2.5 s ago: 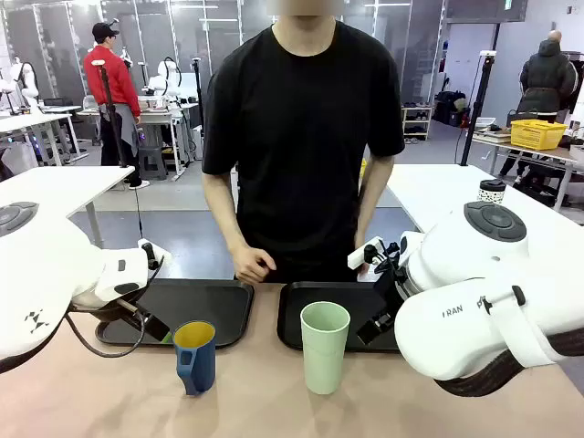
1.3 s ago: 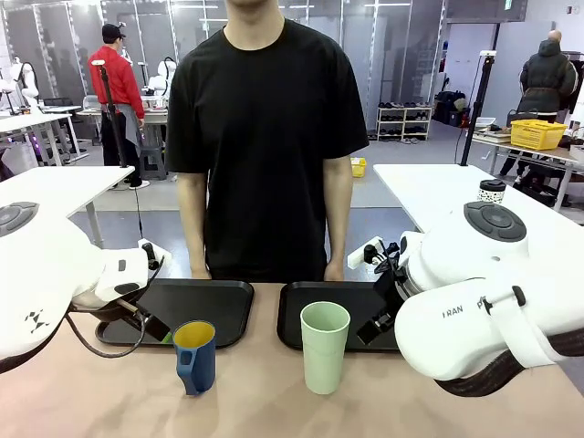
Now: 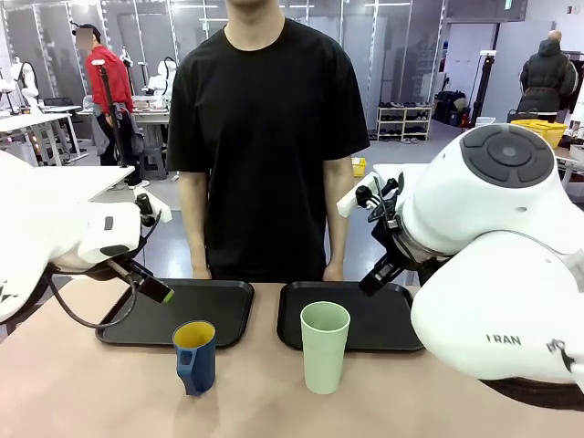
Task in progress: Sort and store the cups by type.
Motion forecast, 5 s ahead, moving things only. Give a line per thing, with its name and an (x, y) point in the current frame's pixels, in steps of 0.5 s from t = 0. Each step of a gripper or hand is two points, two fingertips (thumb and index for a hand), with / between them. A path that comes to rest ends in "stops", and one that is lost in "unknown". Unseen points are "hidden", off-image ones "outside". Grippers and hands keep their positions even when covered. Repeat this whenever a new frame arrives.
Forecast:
hand on the left: (212, 287)/(205, 299) (212, 287)/(205, 299) (212, 287)/(205, 299) (212, 287)/(205, 299) (212, 287)/(205, 299) (211, 287)/(205, 299) (210, 287)/(204, 299) (208, 287)/(202, 299) (199, 284)/(193, 296) (201, 285)/(195, 297) (212, 287)/(206, 298)
hand on the right: (324, 287)/(329, 299) (322, 287)/(328, 299) (321, 287)/(327, 299) (320, 287)/(325, 299) (320, 286)/(325, 299) (320, 285)/(325, 298) (317, 275)/(324, 290) (300, 230)/(315, 258) (288, 231)/(309, 262) (287, 235)/(307, 267) (291, 239)/(308, 272)
robot's left gripper: (166, 295)/(137, 271) (163, 291)/(135, 265) (163, 291)/(135, 265) (138, 277)/(109, 261) (120, 259)/(90, 257) (123, 263)/(93, 262) stops
robot's right gripper: (405, 254)/(370, 284) (405, 253)/(369, 285) (404, 253)/(369, 284) (448, 249)/(410, 272) (483, 260)/(445, 272) (480, 258)/(442, 267) (480, 259)/(442, 268) (480, 259)/(442, 268) (480, 259)/(442, 268) (480, 259)/(442, 268) (459, 255)/(427, 272)

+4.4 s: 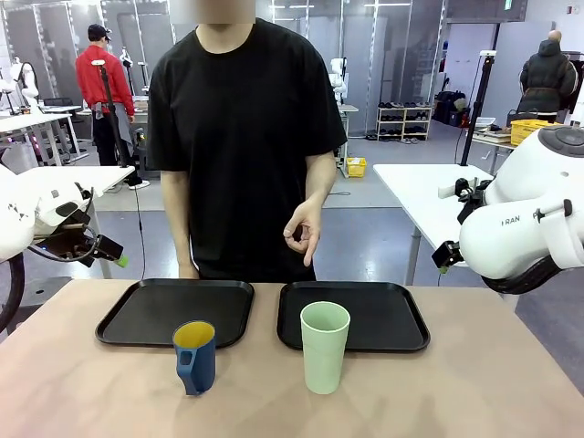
hand on the left: (199, 285)/(193, 297) (212, 287)/(205, 298) stops
robot's right gripper: (480, 259)/(442, 268) (470, 256)/(435, 269) (440, 264)/(433, 297) (468, 278)/(487, 316) (468, 278)/(488, 316) (439, 308)/(455, 347) (394, 313)/(404, 354) (373, 310)/(378, 349) (369, 316)/(374, 352) (368, 315)/(373, 351) (352, 327)/(358, 361)

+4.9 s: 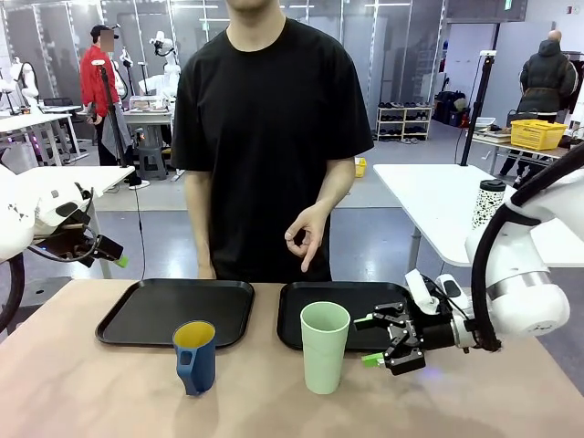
light green cup: (324, 346) (324, 346) (324, 346) (324, 346) (322, 345) (317, 341) (315, 322) (317, 298) stops
hand on the left: (216, 287)/(210, 298) (215, 287)/(209, 298) (216, 287)/(210, 298) (217, 287)/(210, 298) (218, 287)/(211, 298) (218, 287)/(212, 298) (218, 287)/(212, 298) (218, 287)/(212, 298) (219, 287)/(213, 298) (221, 278)/(214, 288) (223, 260)/(212, 272)
hand on the right: (287, 237)/(304, 271) (285, 238)/(301, 272) (287, 238)/(304, 272) (289, 238)/(306, 272) (289, 238)/(307, 273) (291, 242)/(305, 268) (308, 257)/(315, 270) (334, 276)/(339, 290) stops
robot's right gripper: (355, 327)/(361, 361) (340, 329)/(349, 362) (332, 333)/(341, 366) (321, 335)/(330, 367) (307, 338)/(316, 371) (299, 333)/(304, 355) (299, 327)/(305, 354) (303, 290)/(306, 319) (305, 295)/(308, 324) stops

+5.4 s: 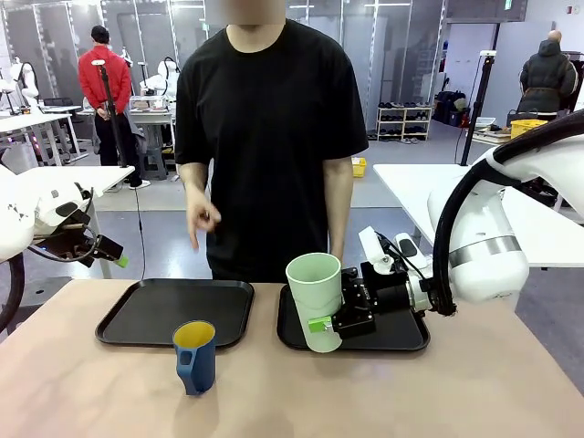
light green cup: (318, 300) (318, 300) (308, 294) (270, 271) (232, 260) (213, 268) (209, 281) (209, 287) (210, 291) stops
hand on the left: (219, 220)/(196, 249) (212, 235)/(193, 266) (213, 236)/(195, 269) (225, 237)/(207, 270) (230, 237)/(211, 270) (232, 237)/(214, 270) (233, 238)/(214, 269) (234, 239)/(214, 269) (234, 240)/(214, 269) (229, 251)/(215, 265) (220, 269)/(211, 280)
hand on the right: (329, 276)/(334, 289) (313, 271)/(318, 285) (309, 269)/(314, 283) (322, 272)/(326, 285) (327, 275)/(332, 289) stops
robot's right gripper: (304, 295)/(307, 324) (304, 295)/(307, 324) (296, 289)/(298, 317) (261, 265)/(263, 290) (221, 249)/(219, 271) (207, 261)/(202, 282) (203, 274)/(197, 294) (204, 282)/(198, 301) (207, 280)/(199, 301) (211, 282)/(204, 302) (218, 287)/(212, 305)

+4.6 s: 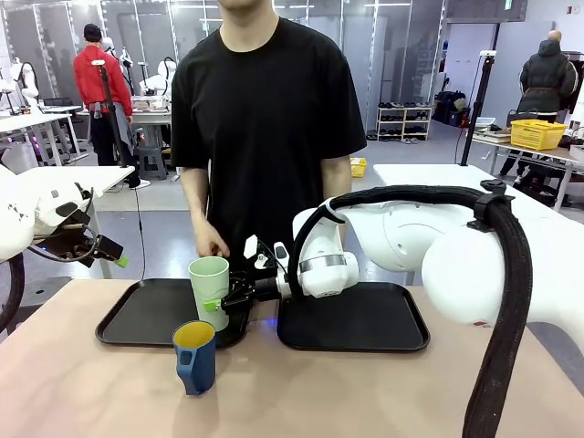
hand on the left: (228, 254)/(215, 264) (218, 273)/(209, 285) (214, 282)/(207, 294) (214, 284)/(207, 296) (214, 284)/(208, 296) (215, 283)/(209, 295) (216, 283)/(210, 295) (216, 283)/(210, 295) (216, 280)/(210, 292) (198, 189)/(186, 200) (208, 215)/(191, 243)
robot's right gripper: (212, 283)/(205, 302) (223, 288)/(217, 306) (253, 288)/(244, 305) (263, 288)/(254, 306) (263, 289)/(253, 306) (262, 288)/(253, 306) (262, 288)/(253, 305) (305, 290)/(297, 312) (404, 289)/(403, 318) (426, 291)/(431, 320) (426, 292)/(430, 322)

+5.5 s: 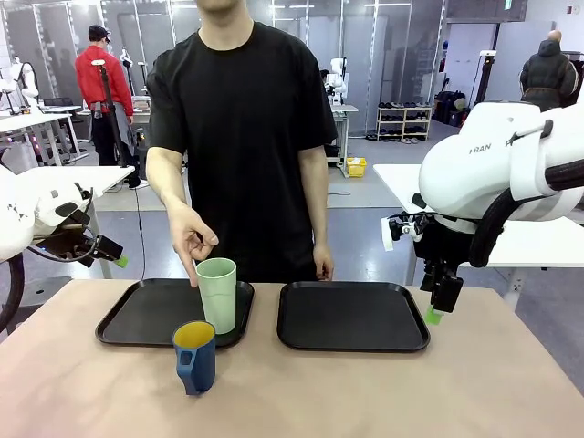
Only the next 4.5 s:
hand on the left: (217, 242)/(195, 286) (221, 244)/(197, 287) (225, 247)/(199, 291) (227, 249)/(200, 293) (229, 250)/(202, 293) (227, 249)/(200, 292) (227, 250)/(201, 293) (227, 251)/(201, 294) stops
hand on the right: (319, 276)/(327, 281) (322, 278)/(330, 283) (329, 281)/(336, 288) stops
robot's left gripper: (123, 265)/(93, 263) (121, 271)/(94, 264) (104, 330)/(100, 301) (99, 337)/(98, 305) (113, 361)/(122, 326) (124, 371)/(141, 332) (134, 367)/(149, 330) (148, 355)/(162, 320) (144, 357)/(160, 322) (144, 376)/(161, 337)

